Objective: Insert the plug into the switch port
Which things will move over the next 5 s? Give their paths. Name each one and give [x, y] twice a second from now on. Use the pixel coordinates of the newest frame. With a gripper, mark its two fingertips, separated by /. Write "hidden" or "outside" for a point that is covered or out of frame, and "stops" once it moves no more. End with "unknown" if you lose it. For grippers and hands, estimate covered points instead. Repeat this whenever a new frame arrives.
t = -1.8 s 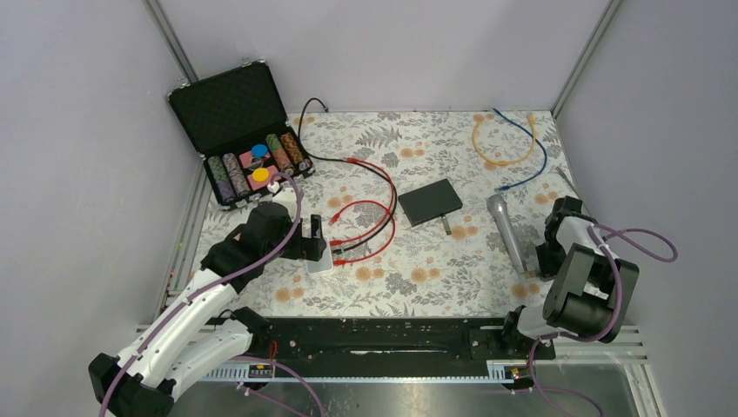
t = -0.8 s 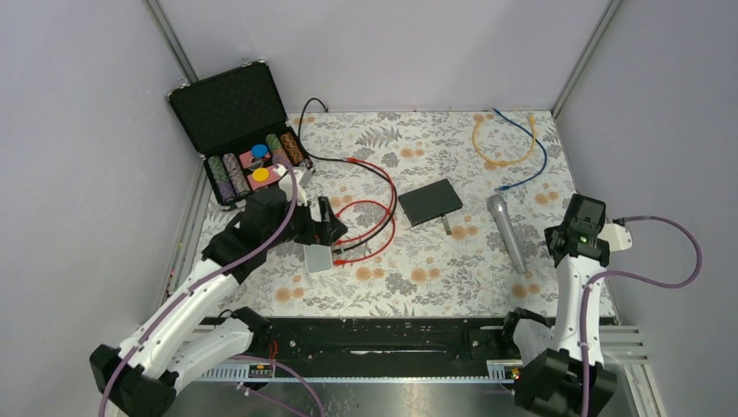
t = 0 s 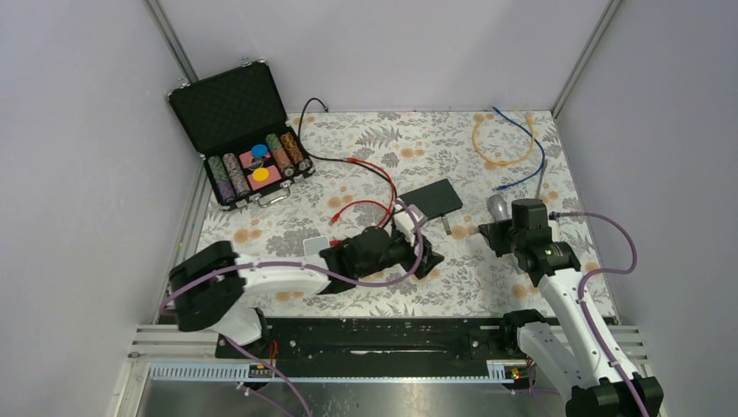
grey network cable: [527, 208] [523, 211] [520, 212] [518, 211] [510, 209] [507, 216] [507, 225] [507, 229] [505, 235] [496, 259] [482, 277]
robot's left gripper: [426, 237]/[443, 254] [453, 225]/[467, 242] [457, 236]/[467, 248] [463, 240]/[464, 242] [450, 234]/[451, 235] [439, 223]/[440, 224] [438, 229]/[439, 229] [440, 228]/[441, 228] [435, 224]/[441, 224] [379, 189]/[394, 184] [383, 191]/[398, 187]
robot's right gripper: [482, 228]/[482, 228] [470, 233]/[470, 233] [469, 235]/[469, 235] [470, 235]/[470, 235] [470, 223]/[479, 237] [448, 226]/[462, 204] [449, 235]/[454, 219] [444, 232]/[448, 222] [445, 224]/[445, 224] [441, 224]/[441, 224] [428, 242]/[429, 242]

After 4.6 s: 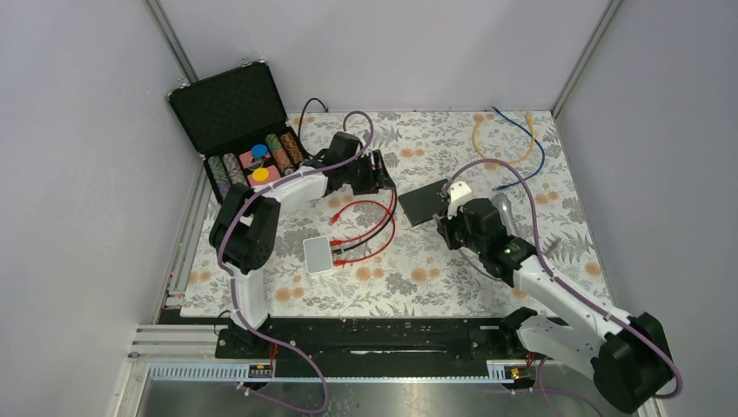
grey network cable: [494, 264] [479, 281] stops
robot's left gripper: [379, 190]/[394, 185] [383, 193]/[398, 190] [396, 187]/[409, 184] [398, 188]/[411, 185] [400, 186]/[412, 183] [405, 186]/[417, 184] stops
robot's right gripper: [441, 227]/[441, 227] [425, 243]/[426, 243] [419, 236]/[419, 236] [418, 235]/[421, 234] [423, 235]/[423, 235] [420, 235]/[420, 235] [418, 234]/[418, 234] [423, 236]/[423, 236] [421, 232]/[421, 232] stops

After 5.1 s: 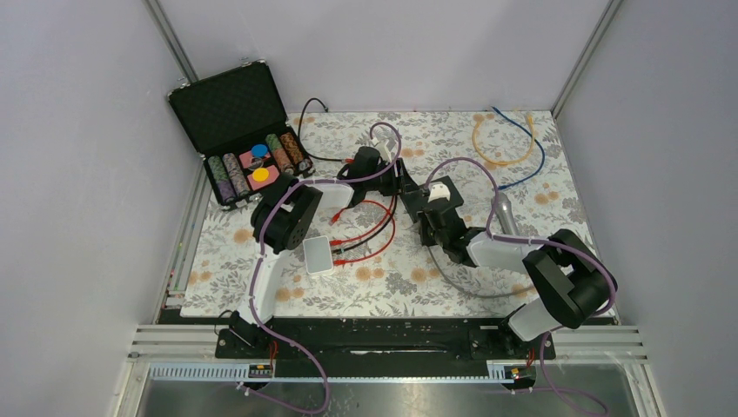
grey network cable: [477, 282] [477, 282] [480, 282] [482, 282] [484, 282] [486, 281] [488, 279] [494, 279] stops
robot's left gripper: [408, 190]/[419, 188] [409, 191]/[419, 189] [408, 192]/[416, 192] [407, 194]/[415, 194] [406, 196]/[414, 196] [406, 197]/[414, 197] [404, 195]/[412, 195] [402, 201]/[415, 202] [403, 192]/[419, 191] [356, 179]/[384, 186] [314, 207]/[346, 215]
robot's right gripper: [422, 230]/[422, 230] [422, 229]/[422, 229] [423, 229]/[423, 229] [424, 228]/[424, 228] [426, 228]/[426, 228] [427, 227]/[427, 227] [424, 225]/[424, 225] [429, 229]/[429, 229] [428, 203]/[445, 198] [499, 153]/[517, 162] [516, 166]/[527, 176]

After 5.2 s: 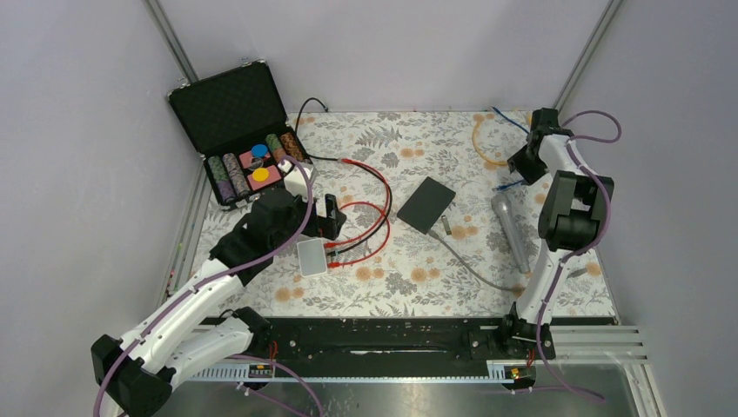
blue network cable: [526, 151] [526, 151] [524, 140] [515, 149] [498, 178] [488, 181] [486, 179] [484, 178] [479, 177] [474, 176] [471, 177]
yellow network cable: [504, 142] [504, 142] [502, 141] [489, 147] [464, 159] [452, 163] [453, 164] [453, 165] [447, 162] [440, 160] [437, 159]
robot's left gripper: [312, 206]/[345, 215] [309, 205]/[342, 214] [307, 203]/[339, 212] [338, 191]/[362, 203] [410, 202]/[419, 228] [444, 207]/[451, 230] [439, 206]/[450, 211] [454, 214]/[459, 214] [454, 207]/[454, 207] [432, 190]/[432, 190] [427, 203]/[427, 203]
robot's right gripper: [513, 172]/[524, 183] [506, 184]/[511, 192] [507, 184]/[507, 184] [507, 152]/[507, 152] [477, 196]/[477, 196] [469, 205]/[469, 205] [465, 195]/[465, 195] [469, 190]/[469, 190] [468, 192]/[468, 192] [465, 196]/[475, 192] [456, 197]/[463, 180]

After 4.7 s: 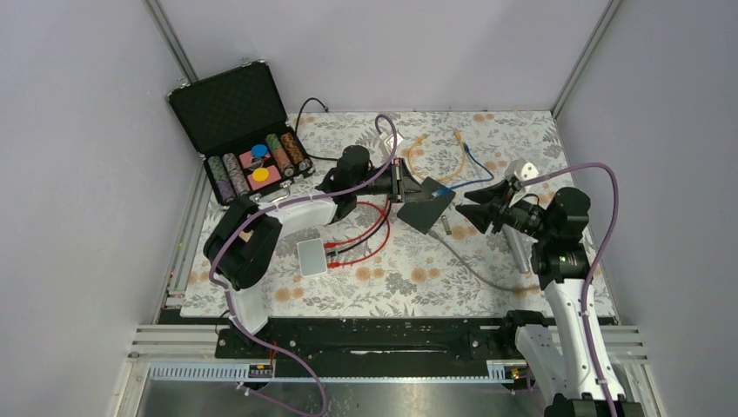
blue network cable: [472, 175] [470, 179] [468, 183] [469, 189] [477, 196] [494, 220] [499, 231] [503, 241] [501, 239] [498, 237] [486, 237]
silver microphone: [512, 232] [512, 232] [512, 232] [513, 232] [515, 232] [526, 232] [549, 235] [568, 238] stops
robot's left gripper: [432, 196]/[433, 196] [427, 200]/[427, 200] [425, 208]/[425, 208] [426, 207]/[426, 207] [399, 195]/[413, 192] [394, 181]/[410, 178] [393, 194]/[408, 190] [394, 197]/[409, 193] [399, 199]/[413, 195] [402, 200]/[415, 198] [388, 203]/[401, 200]
robot's right gripper: [456, 205]/[464, 193] [441, 207]/[444, 191] [438, 207]/[442, 192] [434, 207]/[435, 204] [444, 205]/[444, 205] [454, 213]/[454, 213] [453, 235]/[453, 235] [447, 230]/[447, 230] [444, 226]/[444, 226] [439, 227]/[439, 227] [427, 226]/[427, 226]

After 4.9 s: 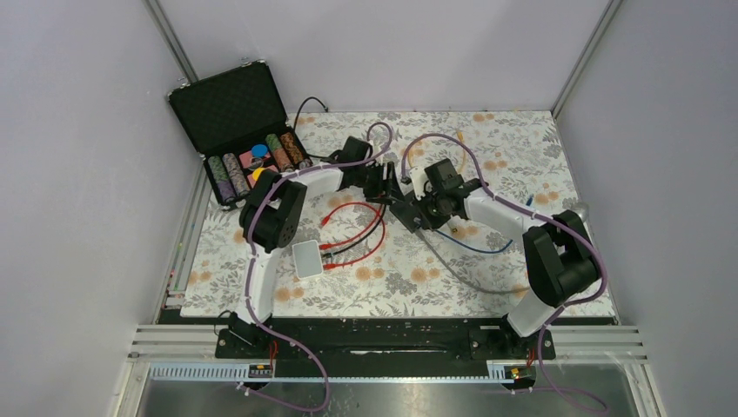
blue network cable: [488, 236] [483, 240] [481, 241] [480, 242] [477, 242] [475, 243] [474, 243] stops
robot's left gripper: [391, 202]/[404, 200] [392, 199]/[402, 194] [414, 203]/[420, 199] [417, 208]/[418, 207] [415, 213]/[415, 213] [414, 215]/[415, 214] [413, 213]/[418, 210] [404, 197]/[415, 194] [380, 210]/[392, 206] [367, 212]/[378, 207] [366, 218]/[376, 212]
robot's right gripper: [426, 225]/[426, 225] [431, 221]/[431, 221] [423, 216]/[423, 216] [422, 218]/[422, 218] [424, 221]/[428, 218] [419, 230]/[426, 225] [420, 224]/[420, 224] [430, 229]/[430, 229] [414, 236]/[420, 232] [406, 238]/[414, 232] [407, 241]/[410, 239]

